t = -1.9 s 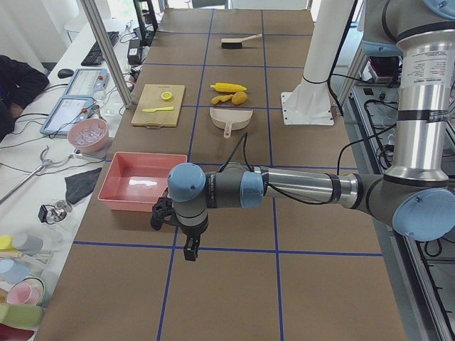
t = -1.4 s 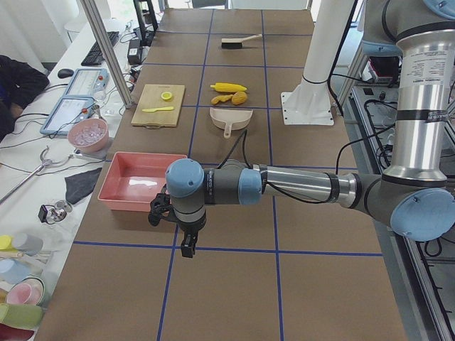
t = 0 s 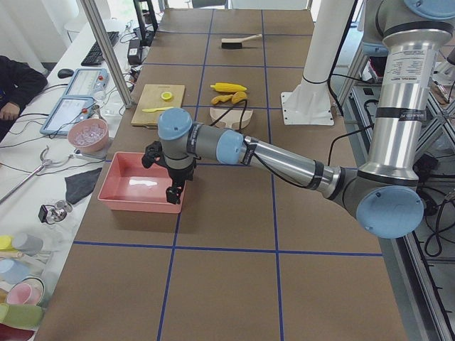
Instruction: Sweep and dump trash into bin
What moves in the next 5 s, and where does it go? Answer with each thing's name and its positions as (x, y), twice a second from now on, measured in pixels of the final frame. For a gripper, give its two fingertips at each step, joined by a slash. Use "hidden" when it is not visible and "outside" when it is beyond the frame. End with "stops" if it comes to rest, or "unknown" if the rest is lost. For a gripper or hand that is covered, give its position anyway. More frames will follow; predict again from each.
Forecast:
robot's left gripper: (179, 204)/(190, 183) (172, 147)/(188, 133) (184, 121)/(202, 111) (192, 113)/(211, 106) (198, 102)/(217, 98) (215, 91)/(233, 92) (222, 103)/(240, 104) (219, 116)/(237, 117) (216, 124)/(232, 124) stops
robot's right gripper: outside outside outside (232, 2)/outside (230, 3)/outside (231, 3)/outside (231, 4)/outside (229, 9)/(229, 3) (232, 19)/(233, 14) (239, 25)/(239, 20) (244, 33)/(245, 27)

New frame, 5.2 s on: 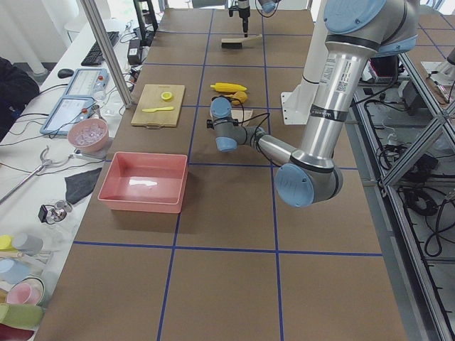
beige hand brush with black bristles: (237, 42) (237, 42) (237, 42) (237, 42) (237, 41) (237, 42) (233, 50) (230, 58) (231, 68) (232, 76) (232, 83)
robot's right gripper: (246, 34)/(247, 28) (250, 36)/(250, 29) (253, 39)/(252, 32) (255, 40)/(254, 33) (256, 38)/(256, 34) (257, 37)/(256, 35) (255, 42)/(254, 40) (251, 51)/(250, 49) (252, 63)/(251, 61) (258, 74)/(257, 72) (256, 81)/(256, 78)

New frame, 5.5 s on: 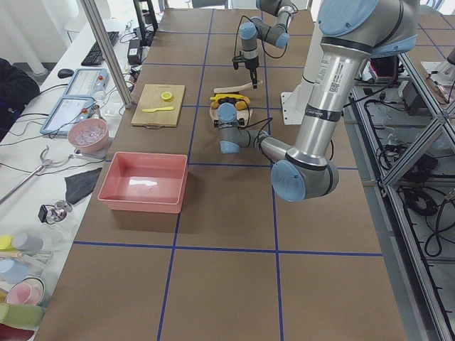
beige hand brush with black bristles: (233, 90) (233, 94) (233, 97) (232, 99) (232, 101) (231, 101) (231, 88) (229, 71) (228, 55) (227, 43) (227, 42)
yellow corn cob: (229, 98) (229, 103) (229, 107) (229, 109) (229, 111) (229, 112) (229, 112) (229, 112) (229, 112) (229, 111) (228, 106)
brown potato: (242, 104) (242, 109) (242, 112) (242, 114) (241, 115) (241, 116) (241, 116) (241, 116) (241, 116) (241, 114) (240, 110)
tan ginger root: (221, 104) (222, 110) (222, 113) (223, 115) (223, 116) (223, 117) (223, 117) (223, 117) (223, 117) (222, 116) (222, 111)
robot's right gripper: (256, 86)/(255, 84) (257, 90)/(256, 88) (256, 94)/(256, 92) (256, 94)/(255, 92) (255, 95)/(255, 93) (255, 97)/(254, 94) (254, 81)/(254, 78) (251, 63)/(251, 61) (247, 47)/(247, 45) (248, 39)/(248, 36) (248, 36)/(248, 33)

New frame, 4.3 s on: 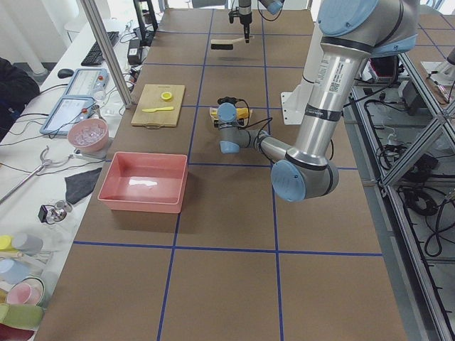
beige dustpan: (230, 120) (229, 115) (228, 110) (224, 105) (192, 104) (175, 116) (164, 134) (160, 143) (167, 134) (174, 126) (178, 114)
yellow corn cob: (229, 112) (228, 108) (228, 103) (224, 99) (194, 99) (172, 114) (154, 138) (143, 159) (143, 174) (143, 189) (144, 197)
brown potato: (241, 116) (241, 111) (240, 106) (236, 102) (200, 100) (178, 112) (164, 130) (152, 146) (145, 157) (139, 167) (137, 174)
tan ginger root: (223, 117) (222, 113) (221, 108) (218, 105) (194, 107) (181, 121) (173, 142) (168, 161) (168, 173) (169, 186) (169, 193)
robot's left gripper: (222, 125)/(238, 124) (226, 124)/(234, 124) (227, 123)/(233, 123) (222, 114)/(229, 114) (198, 111)/(205, 110) (185, 125)/(191, 122) (178, 139)/(180, 132) (187, 145)/(184, 137) (192, 138)/(188, 131) (196, 129)/(194, 121) (197, 120)/(200, 113)
robot's right gripper: (248, 40)/(248, 38) (248, 36)/(248, 34) (248, 36)/(248, 34) (248, 36)/(248, 35) (248, 37)/(248, 35) (248, 37)/(248, 35) (248, 37)/(248, 34) (246, 33)/(247, 27) (244, 21)/(246, 16) (245, 8)/(247, 2) outside

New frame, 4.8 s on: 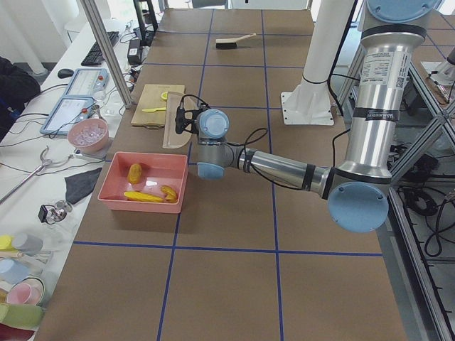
beige dustpan: (178, 121) (179, 105) (184, 95) (198, 101) (212, 107) (221, 111) (227, 115) (230, 116) stops
robot's left gripper: (199, 126)/(199, 118) (198, 112)/(202, 106) (199, 104)/(206, 102) (208, 104)/(214, 105) (218, 112)/(224, 114) (225, 120)/(232, 120) (228, 124)/(235, 123) (230, 127)/(236, 127) (229, 126)/(235, 126) (228, 123)/(234, 124) (227, 123)/(233, 123)

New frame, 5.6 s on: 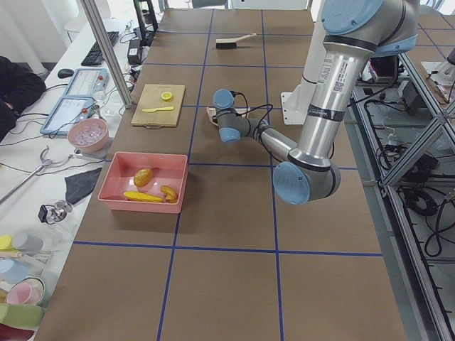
robot's left gripper: (225, 123)/(231, 123) (224, 123)/(232, 123) (220, 121)/(237, 121) (213, 115)/(231, 116) (183, 120)/(202, 121) (180, 147)/(198, 143) (190, 189)/(205, 174) (209, 243)/(216, 219) (221, 247)/(220, 220) (228, 250)/(227, 223) (230, 255)/(230, 228)

